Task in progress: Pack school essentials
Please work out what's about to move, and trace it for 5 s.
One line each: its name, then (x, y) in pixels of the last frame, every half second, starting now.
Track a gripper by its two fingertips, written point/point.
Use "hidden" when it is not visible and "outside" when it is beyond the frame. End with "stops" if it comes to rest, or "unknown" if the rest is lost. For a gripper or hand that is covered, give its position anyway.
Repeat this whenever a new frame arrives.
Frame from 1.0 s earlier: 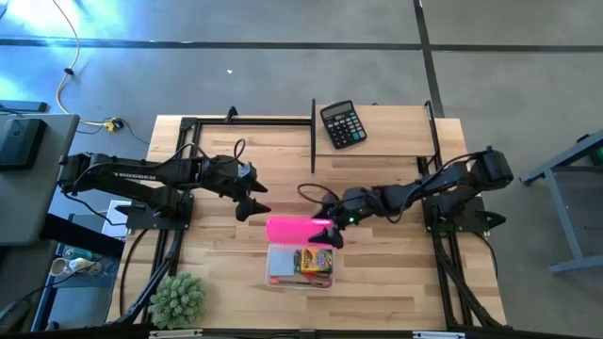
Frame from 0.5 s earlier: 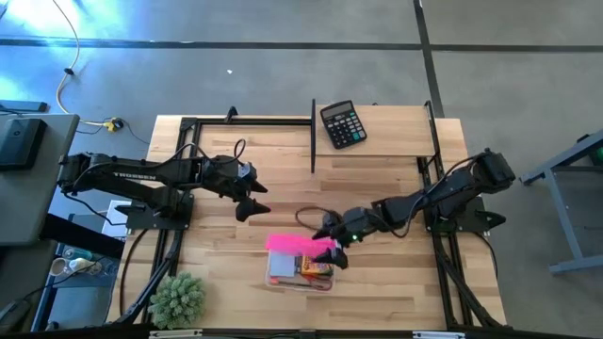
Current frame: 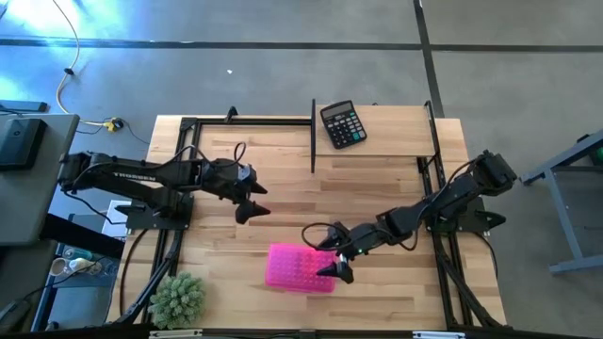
pencil box with pink lid: (301, 268) (300, 268) (297, 261) (296, 256) (296, 255) (296, 252) (296, 239) (295, 229) stops
robot's left gripper: (267, 193)/(270, 212) (266, 196)/(269, 216) (265, 194)/(269, 214) (265, 194)/(269, 214) (265, 194)/(268, 214) (265, 194)/(269, 214) (264, 192)/(267, 212) (259, 190)/(261, 211) (250, 187)/(247, 211) (246, 197)/(239, 221) (243, 201)/(235, 226)
robot's right gripper: (316, 273)/(316, 251) (315, 294)/(313, 273) (306, 284)/(310, 265) (302, 279)/(306, 259) (291, 279)/(291, 256) (291, 270)/(294, 248) (287, 252)/(293, 232) (286, 242)/(291, 222) (311, 217)/(311, 189) (348, 207)/(349, 182) (371, 201)/(372, 177)

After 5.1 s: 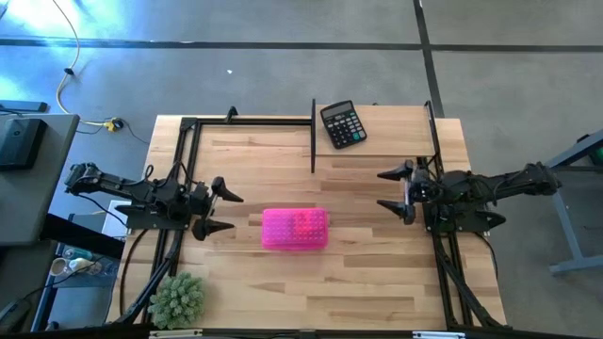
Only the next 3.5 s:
robot's right gripper: (375, 200)/(375, 176) (383, 205)/(381, 182) (381, 212)/(378, 188) stops

